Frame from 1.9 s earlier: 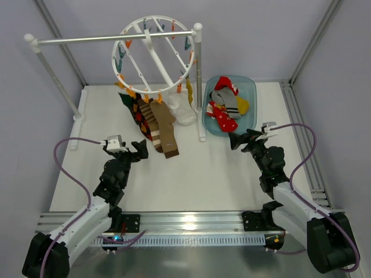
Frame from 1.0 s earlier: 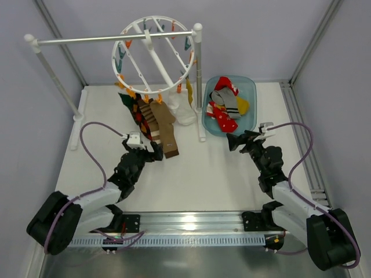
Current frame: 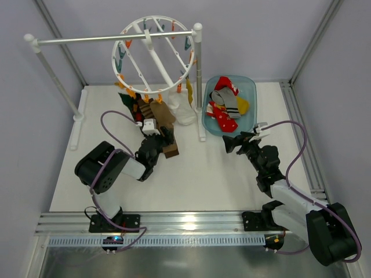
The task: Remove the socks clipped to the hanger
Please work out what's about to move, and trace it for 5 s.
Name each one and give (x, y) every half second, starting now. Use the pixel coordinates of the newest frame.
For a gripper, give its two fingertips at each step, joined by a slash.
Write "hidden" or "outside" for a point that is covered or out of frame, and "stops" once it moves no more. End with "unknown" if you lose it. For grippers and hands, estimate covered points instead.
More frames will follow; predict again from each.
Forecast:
plain brown sock: (166, 127) (170, 127) (167, 135) (166, 137) (166, 138) (166, 138) (166, 138) (166, 138) (165, 143) (169, 150) (194, 145)
robot's left gripper: (160, 129)/(172, 128) (166, 129)/(166, 129) (164, 142)/(164, 142) (165, 146)/(165, 146) (164, 147)/(164, 147) (164, 147)/(164, 147) (164, 147)/(164, 147) (165, 147)/(165, 147) (165, 148)/(165, 148) (166, 149)/(166, 149) (193, 146)/(193, 146)
robot's right gripper: (224, 136)/(241, 132) (223, 136)/(240, 132) (200, 140)/(216, 130) (164, 136)/(176, 120) (152, 123)/(167, 109) (151, 114)/(166, 100) (151, 110)/(161, 100) (151, 106)/(157, 99) (152, 101)/(154, 99) (158, 116)/(172, 105) (203, 113)/(226, 105)

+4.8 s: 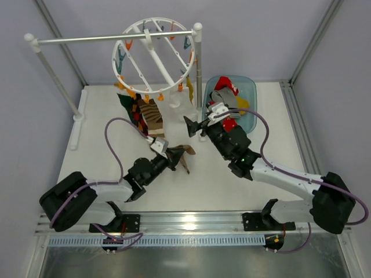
plain brown sock: (183, 154) (215, 126) (224, 101) (225, 101) (228, 107) (231, 112) stops
white sock: (182, 105) (179, 106) (176, 105) (174, 106) (174, 108) (174, 110) (180, 110) (180, 110) (180, 110) (180, 110) (182, 108)
robot's left gripper: (184, 149)/(184, 149) (219, 120)/(219, 120) (226, 89)/(226, 89) (228, 102)/(229, 102) (218, 103)/(234, 114) (181, 124)/(201, 132) (146, 130)/(166, 129) (144, 121)/(162, 119) (146, 121)/(164, 118) (148, 119)/(160, 116) (155, 125)/(155, 125)
robot's right gripper: (185, 116)/(206, 104) (243, 114)/(266, 116) (253, 118)/(275, 123) (250, 118)/(272, 122) (245, 119)/(267, 122) (241, 120)/(263, 120) (231, 120)/(252, 117) stops

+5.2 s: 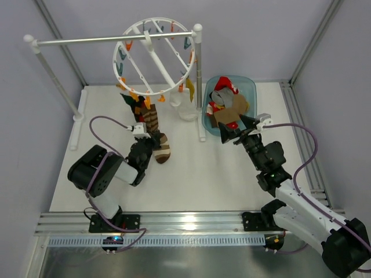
brown striped sock: (157, 134) (162, 139) (164, 140) (163, 142) (163, 143) (162, 143) (162, 144) (164, 144) (166, 144) (169, 152) (170, 158)
mustard yellow sock: (190, 89) (191, 83) (192, 83) (193, 83) (193, 84) (190, 83) (187, 84) (185, 84) (185, 86) stops
round white clip hanger: (154, 56) (151, 58) (151, 59) (151, 59) (149, 58) (146, 58) (142, 59) (141, 59) (141, 62) (142, 64) (142, 61)
robot's left gripper: (158, 131)/(159, 131) (166, 137)/(166, 137) (171, 140)/(171, 140) (170, 142)/(171, 142) (170, 143)/(170, 143) (169, 143)/(170, 143) (170, 144)/(170, 144) (174, 145)/(174, 145) (176, 146)/(176, 146) (177, 147)/(177, 147) (177, 149)/(177, 149)
robot's right gripper: (219, 122)/(239, 114) (187, 134)/(197, 116) (163, 132)/(168, 114) (153, 119)/(161, 102) (150, 113)/(162, 99) (149, 112)/(160, 98) (145, 115)/(154, 102) (143, 117)/(150, 103) (143, 116)/(147, 105) (145, 109)/(146, 106) (142, 111)/(148, 99)

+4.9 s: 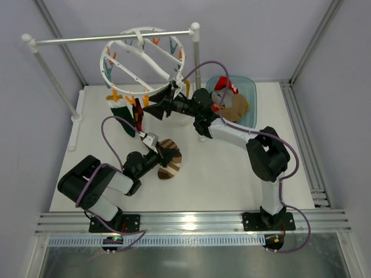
brown striped sock: (170, 158) (170, 158) (206, 134) (215, 122) (219, 117) stops
white sock: (181, 107) (179, 101) (169, 112) (166, 112) (168, 111) (172, 110) (173, 110) (171, 110) (170, 110) (168, 110) (170, 114)
mustard yellow sock: (187, 89) (181, 83) (180, 95) (178, 100) (179, 100) (181, 97) (180, 96) (180, 97) (180, 97) (179, 102) (181, 102)
robot's left gripper: (177, 149)/(177, 149) (176, 149)/(176, 149) (211, 125)/(211, 125) (230, 103)/(230, 103) (216, 112)/(232, 123) (204, 121)/(223, 131) (179, 127)/(198, 132) (172, 114)/(192, 116) (171, 114)/(188, 114) (176, 121)/(176, 121) (177, 130)/(177, 130)
robot's right gripper: (143, 109)/(147, 100) (159, 129)/(169, 115) (217, 111)/(237, 107) (251, 116)/(272, 120) (248, 118)/(269, 121) (245, 119)/(265, 121) (244, 119)/(265, 121) (243, 119)/(263, 120) (241, 120)/(262, 120) (236, 121)/(257, 120) (208, 121)/(225, 111)

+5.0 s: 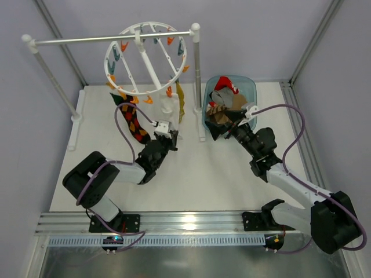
white sock: (170, 115) (169, 123) (170, 124) (170, 124) (170, 125) (170, 125) (175, 139) (184, 147) (212, 140) (224, 118) (231, 109)
mustard yellow sock: (181, 103) (175, 104) (175, 105) (176, 105) (175, 105) (176, 106) (175, 110) (178, 104) (184, 95) (184, 92) (183, 95)
robot's left gripper: (178, 131)/(178, 131) (182, 141)/(182, 141) (182, 143)/(182, 143) (182, 143)/(182, 143) (182, 144)/(182, 144) (183, 145)/(183, 145) (183, 146)/(183, 146) (185, 148)/(185, 148) (216, 140)/(216, 140) (233, 102)/(233, 102) (225, 106)/(239, 115)
robot's right gripper: (206, 121)/(222, 111) (177, 117)/(190, 100) (163, 115)/(173, 99) (159, 112)/(169, 95) (158, 106)/(165, 94) (157, 105)/(164, 95) (158, 100)/(160, 97) (161, 112)/(172, 97) (219, 104)/(239, 97) (258, 119)/(278, 123) (259, 120)/(279, 126)

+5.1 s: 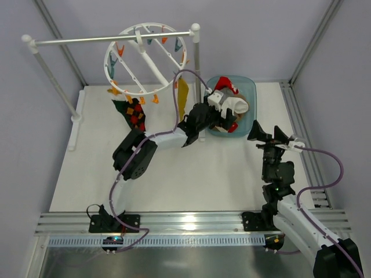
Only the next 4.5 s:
mustard yellow sock: (183, 97) (181, 98) (182, 97) (183, 96) (183, 95) (183, 96) (182, 97) (183, 97) (184, 102) (179, 115)
robot's left gripper: (222, 109)/(237, 118) (191, 116)/(211, 122) (170, 115)/(189, 117) (174, 111)/(192, 113) (181, 110)/(182, 110) (177, 122)/(180, 122) (175, 114)/(193, 117) (179, 108)/(190, 109) (184, 112)/(184, 112) (182, 128)/(182, 128)
robot's right gripper: (257, 120)/(276, 125) (254, 120)/(273, 124) (250, 120)/(269, 123) (248, 120)/(268, 122) (247, 120)/(266, 121) (244, 119)/(263, 120) (244, 118)/(263, 119) (243, 117)/(262, 119) (243, 117)/(263, 119) (225, 114)/(244, 108)

